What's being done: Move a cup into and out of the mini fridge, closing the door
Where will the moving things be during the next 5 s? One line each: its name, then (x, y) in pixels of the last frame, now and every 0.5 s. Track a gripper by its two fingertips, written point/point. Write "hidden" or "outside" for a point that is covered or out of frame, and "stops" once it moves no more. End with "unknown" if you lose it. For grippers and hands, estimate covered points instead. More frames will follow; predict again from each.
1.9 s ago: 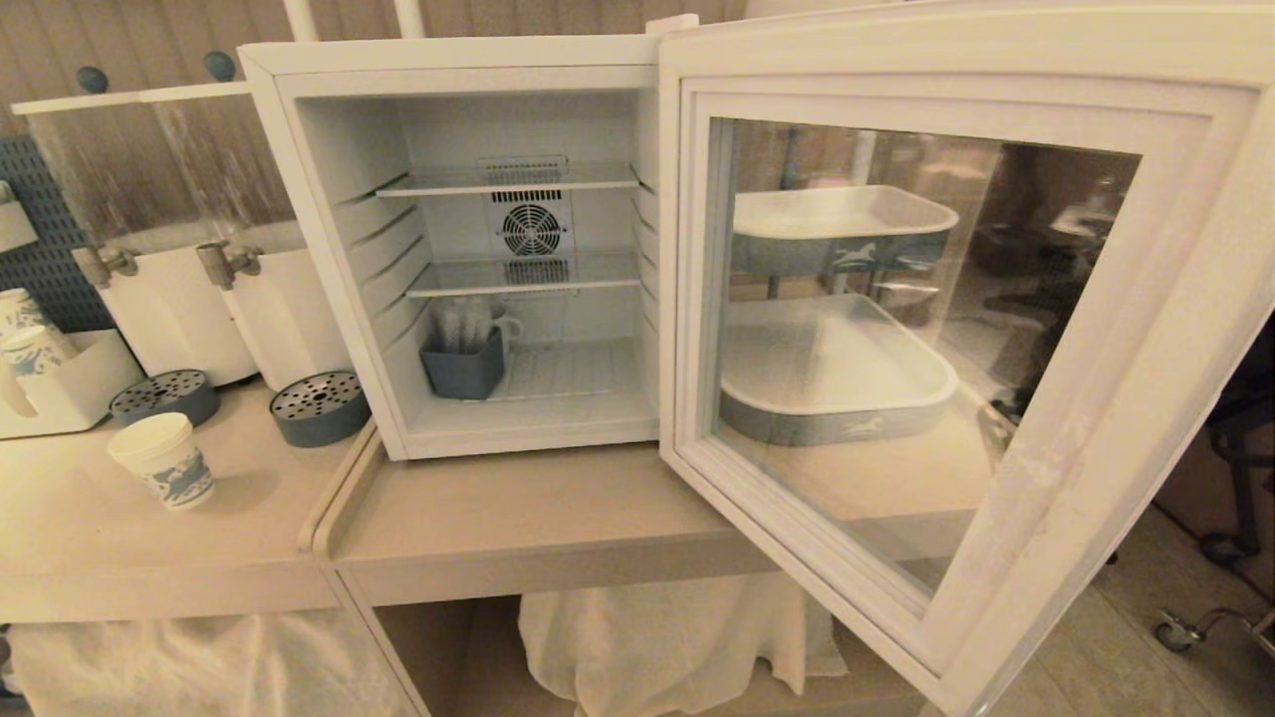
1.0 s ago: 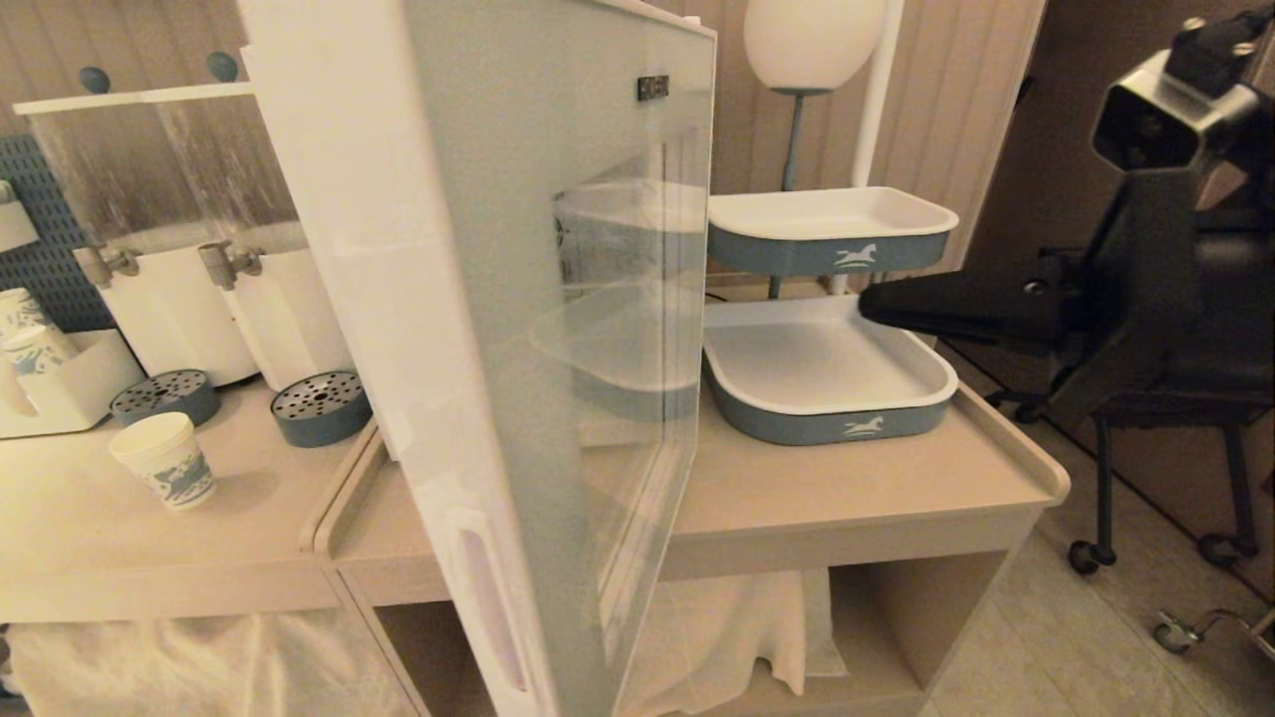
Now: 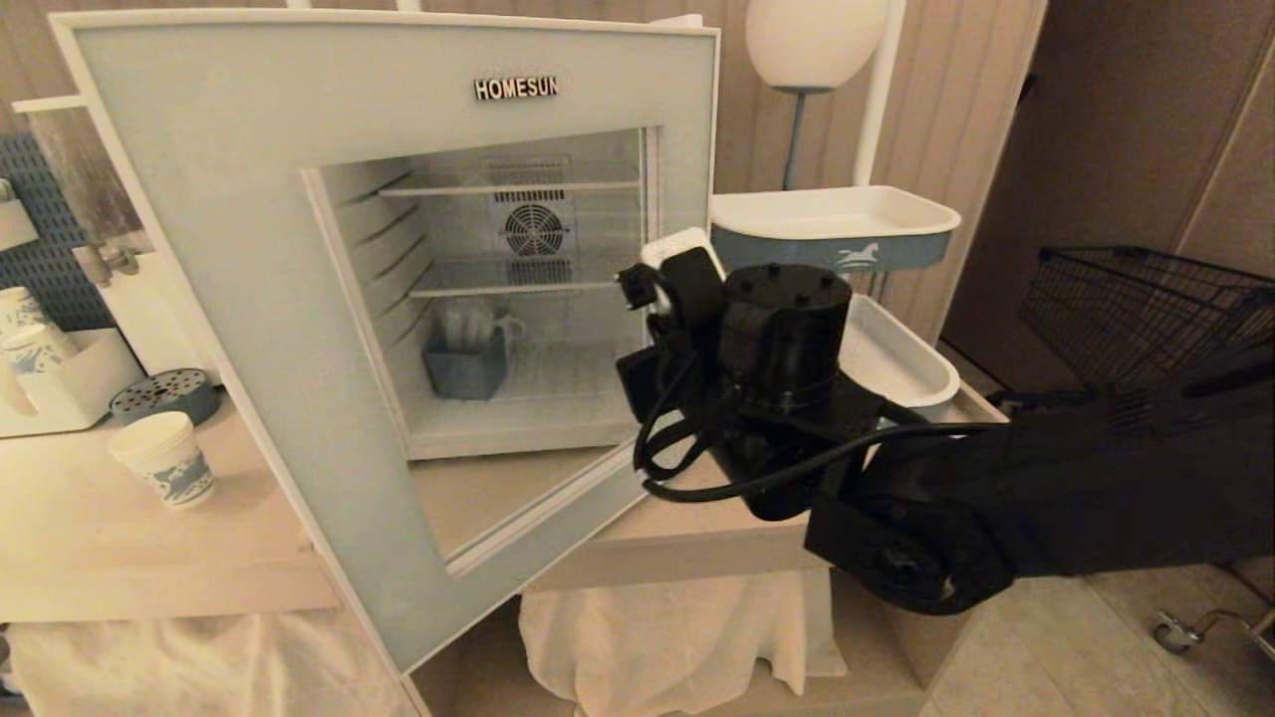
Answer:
white glass-panel fridge door: (434, 305) (453, 287) (470, 274) (481, 268) (504, 269) (530, 265) stops
white mini fridge: (488, 249) (488, 249) (488, 249) (489, 250) (506, 251) (528, 247) stops
robot's right gripper: (660, 338)/(663, 337) (569, 335)/(571, 333) (545, 323)/(547, 321) (617, 318)/(619, 318) (647, 313)/(649, 313) (654, 324)/(656, 323) (628, 356)/(630, 355) (616, 348)/(618, 348) (831, 273)/(834, 272) (1119, 104)/(1119, 105) outside

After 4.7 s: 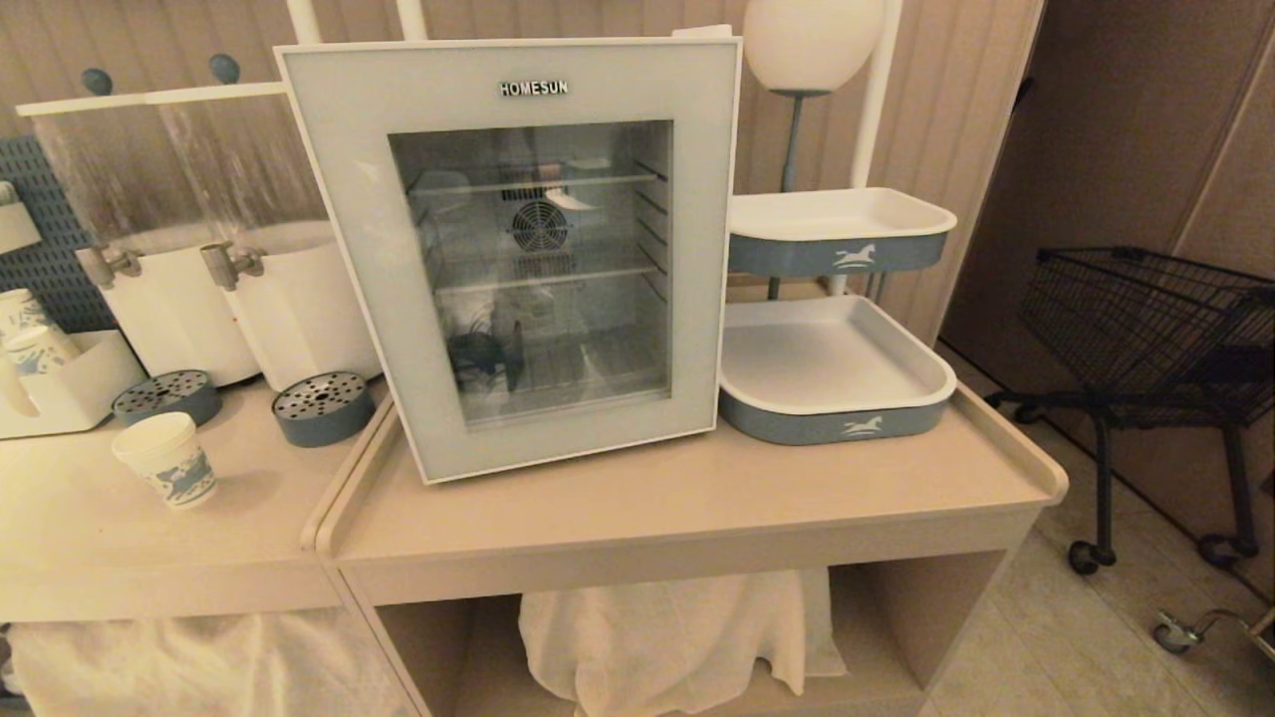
white glass-panel fridge door: (534, 261) (534, 261) (534, 261) (572, 259) (671, 235) (753, 216) (793, 213) (854, 213) (921, 214) (1005, 215) (1089, 217)
white mini fridge: (532, 243) (532, 243) (532, 243) (566, 242) (659, 221) (734, 206) (770, 203) (825, 203) (884, 203) (957, 204) (1030, 205)

